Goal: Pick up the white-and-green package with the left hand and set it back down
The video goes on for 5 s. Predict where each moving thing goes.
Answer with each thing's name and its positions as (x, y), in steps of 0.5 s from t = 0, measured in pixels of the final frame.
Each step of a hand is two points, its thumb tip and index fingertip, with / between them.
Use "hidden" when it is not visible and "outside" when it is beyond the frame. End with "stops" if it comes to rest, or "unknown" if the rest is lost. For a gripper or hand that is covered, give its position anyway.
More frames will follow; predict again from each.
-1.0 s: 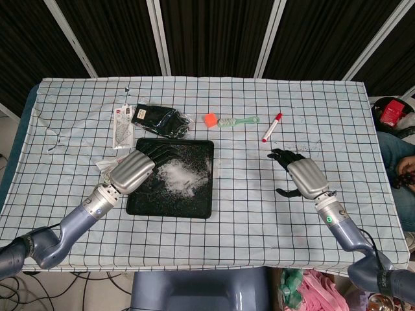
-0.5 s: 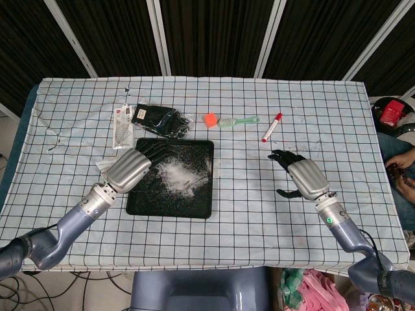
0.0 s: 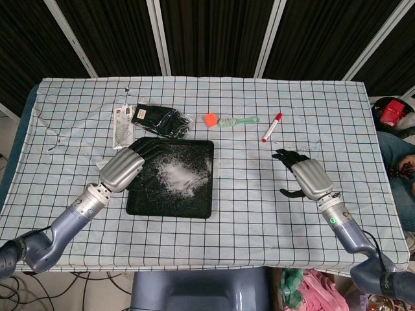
white-and-green package: (115, 169) (115, 169) (115, 169) (115, 169) (115, 169) (115, 169) (116, 169) (113, 166) (108, 158) (126, 155) (139, 157)
left robot hand: (156, 178)/(169, 150) (99, 177)/(102, 145) (56, 197)/(53, 164) (82, 194)/(76, 162) (114, 187)/(111, 155) (121, 184)/(119, 155) (124, 178)/(123, 155) (118, 169)/(117, 154) (112, 162)/(110, 147) (126, 161)/(132, 146) (134, 165)/(143, 147)
right robot hand: (280, 190)/(272, 155) (307, 191)/(303, 156) (351, 219)/(356, 184) (350, 226)/(357, 191) (350, 226)/(357, 191) (348, 226)/(355, 191) (348, 226)/(355, 190) (349, 225)/(357, 190) (351, 225)/(359, 190) stops

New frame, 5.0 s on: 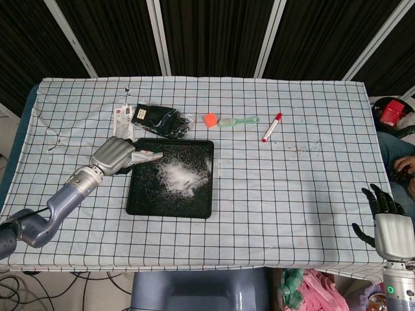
white-and-green package: (139, 157) (140, 159) (139, 160) (142, 158) (143, 151) (127, 148) (108, 157) (107, 162) (115, 165) (118, 170) (118, 171)
left robot hand: (134, 165)/(143, 147) (134, 167)/(144, 152) (133, 168)/(144, 154) (136, 166)/(145, 152) (140, 160)/(146, 142) (129, 153)/(129, 137) (111, 158)/(108, 145) (111, 165)/(108, 152) (120, 168)/(117, 154) (119, 176)/(118, 156) (105, 187)/(106, 157)
right robot hand: (353, 224)/(362, 189) (354, 224)/(363, 189) (355, 224)/(365, 189) (356, 224)/(366, 188) (355, 224)/(365, 188) (356, 224)/(366, 188) (357, 223)/(367, 188) (359, 223)/(369, 187) stops

